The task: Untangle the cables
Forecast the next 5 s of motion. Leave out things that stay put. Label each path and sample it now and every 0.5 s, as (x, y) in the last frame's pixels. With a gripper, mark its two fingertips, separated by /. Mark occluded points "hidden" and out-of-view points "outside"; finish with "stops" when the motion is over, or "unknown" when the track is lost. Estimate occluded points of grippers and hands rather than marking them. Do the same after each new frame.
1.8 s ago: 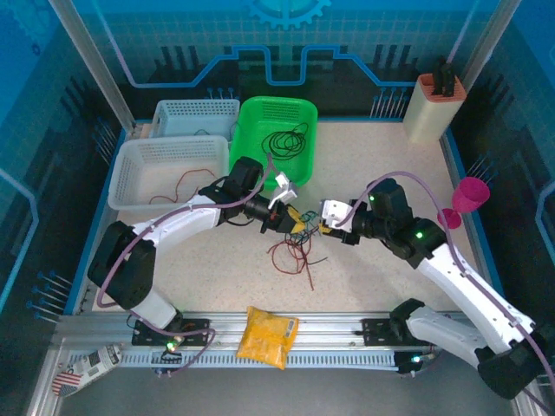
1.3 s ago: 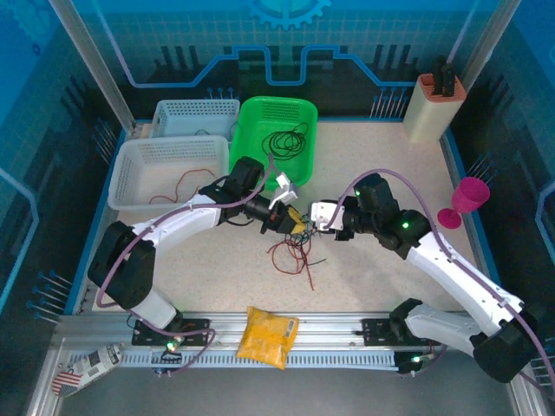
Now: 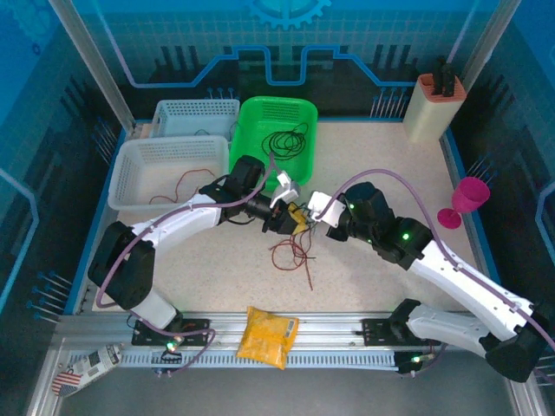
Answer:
green cable: (304, 215) (306, 214) (307, 211) (310, 211) (311, 213) (311, 215) (310, 215) (309, 216) (312, 216) stops
robot's right gripper: (320, 209)/(320, 209) (321, 208)/(321, 207) (320, 207)/(320, 207) (323, 209)/(324, 208) (334, 208)/(347, 202) (322, 202)/(329, 196) (318, 206)/(323, 199) (314, 204)/(316, 202) (320, 204)/(320, 203) (327, 200)/(328, 200) (324, 193)/(332, 192)

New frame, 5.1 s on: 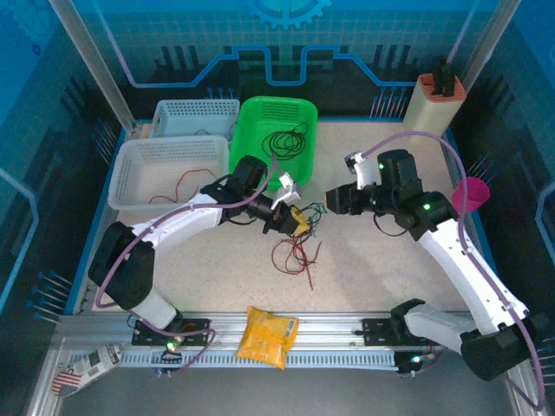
black cable: (303, 227) (303, 227) (303, 228) (304, 228) (304, 224) stops
green cable: (315, 215) (315, 213) (315, 210) (316, 208) (314, 207) (315, 206) (314, 204) (313, 199) (312, 194) (311, 194) (310, 200)
robot's left gripper: (307, 227)/(307, 228) (307, 226)/(307, 227) (309, 224)/(309, 225) (310, 220)/(310, 221) (308, 215)/(308, 215) stops
robot's right gripper: (325, 197)/(336, 193) (321, 228)/(329, 229) (313, 224)/(317, 226) (311, 224)/(311, 224) (311, 224)/(311, 224) (325, 222)/(325, 222) (312, 224)/(312, 224) (314, 214)/(314, 214) (312, 208)/(312, 208) (313, 206)/(318, 203) (338, 217)/(347, 212)

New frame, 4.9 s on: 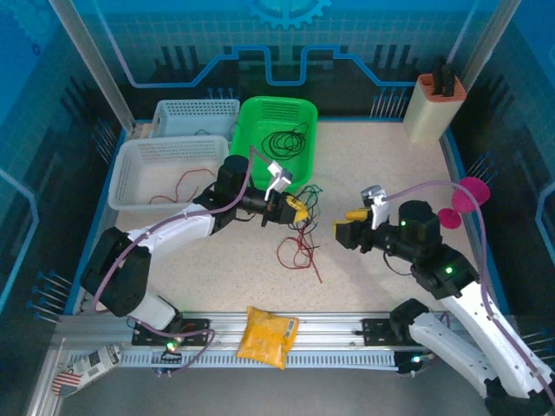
black cable: (304, 218) (302, 227) (300, 237) (300, 241) (300, 241) (299, 240) (301, 230) (299, 218) stops
green cable: (310, 198) (310, 211) (309, 222) (308, 228) (307, 230) (306, 230) (307, 221) (304, 212) stops
robot's left gripper: (308, 214)/(307, 214) (306, 225)/(305, 226) (303, 237)/(302, 238) (300, 239)/(300, 240) (300, 243)/(300, 245) (301, 245)/(300, 246) (301, 224)/(300, 249) (294, 195)/(302, 216) (295, 197)/(302, 209) (300, 204)/(303, 209) (304, 206)/(304, 207)
robot's right gripper: (333, 223)/(345, 215) (328, 210)/(336, 205) (334, 223)/(340, 207) (321, 233)/(322, 218) (316, 231)/(318, 219) (315, 228)/(315, 226) (319, 212)/(319, 212) (316, 205)/(316, 205) (311, 203)/(311, 203) (308, 204)/(308, 204) (313, 203)/(313, 203)

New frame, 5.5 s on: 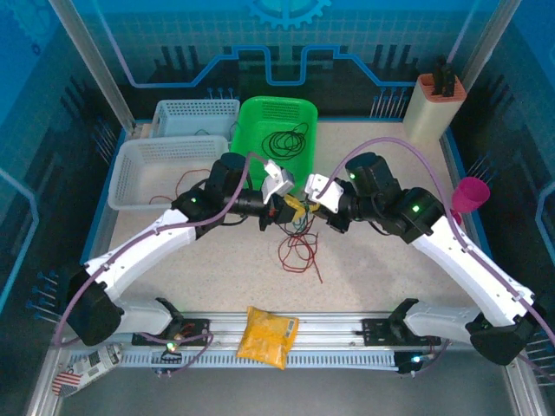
green cable: (302, 218) (304, 200) (305, 198) (305, 198) (306, 196) (308, 195) (309, 193) (307, 196) (305, 198) (305, 203) (306, 213)
robot's left gripper: (303, 211)/(303, 212) (303, 193)/(303, 194) (303, 189)/(304, 190) (303, 189)/(303, 190) (303, 188)/(303, 188) (303, 187)/(304, 187) (304, 188)/(304, 188) (299, 187)/(299, 187) (298, 188)/(299, 188) (301, 203)/(301, 204) (302, 217)/(302, 218)
robot's right gripper: (313, 205)/(313, 205) (324, 217)/(335, 203) (312, 207)/(318, 203) (315, 192)/(319, 194) (315, 186)/(317, 190) (312, 184)/(313, 186) (318, 187)/(318, 187) (338, 195)/(338, 195) (334, 186)/(341, 188) (329, 205)/(335, 197) (316, 231)/(318, 212)

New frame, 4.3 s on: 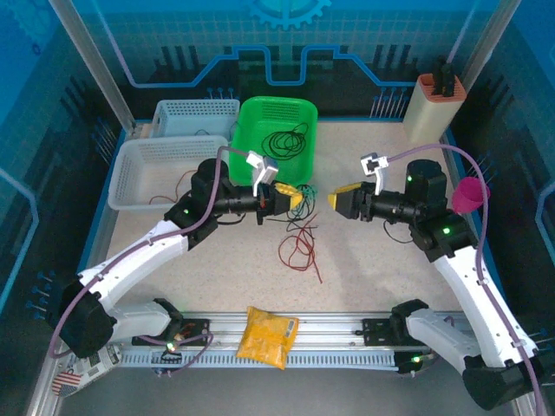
black cable: (297, 212) (297, 221) (296, 231) (295, 233) (295, 234) (297, 233) (301, 229) (305, 228) (306, 223) (306, 215) (307, 212)
green cable: (304, 199) (305, 209) (306, 218) (305, 222) (304, 223) (305, 222) (307, 218) (312, 218) (313, 216) (315, 212) (315, 211)
robot's left gripper: (301, 196)/(301, 196) (302, 212)/(302, 213) (302, 219)/(302, 219) (302, 221)/(302, 221) (302, 221)/(302, 222) (302, 219)/(301, 225) (300, 222)/(300, 224) (301, 222)/(301, 223) (297, 203)/(300, 222) (296, 208)/(301, 225) (309, 204)/(315, 216)
robot's right gripper: (329, 196)/(336, 192) (322, 221)/(326, 206) (312, 226)/(313, 209) (311, 225)/(311, 204) (309, 226)/(308, 213) (309, 224)/(309, 221) (312, 216)/(312, 215) (318, 209)/(318, 209) (319, 204)/(319, 204) (318, 200)/(318, 200) (317, 199)/(317, 199)

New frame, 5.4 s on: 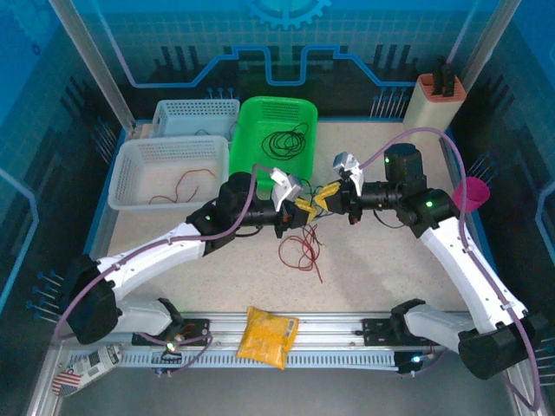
robot's left gripper: (316, 211)/(316, 211) (302, 192)/(303, 192) (299, 193)/(299, 194) (276, 185)/(283, 203) (272, 182)/(277, 192) (278, 191)/(279, 201) (288, 200)/(292, 209) (293, 200)/(295, 207) (298, 202)/(299, 209) stops
robot's right gripper: (317, 197)/(318, 197) (318, 201)/(318, 200) (317, 213)/(317, 213) (314, 204)/(314, 204) (312, 203)/(312, 202) (313, 205)/(313, 205) (313, 203)/(313, 203) (314, 203)/(313, 203) (313, 203)/(313, 203) (312, 200)/(312, 200) (313, 192)/(313, 192)

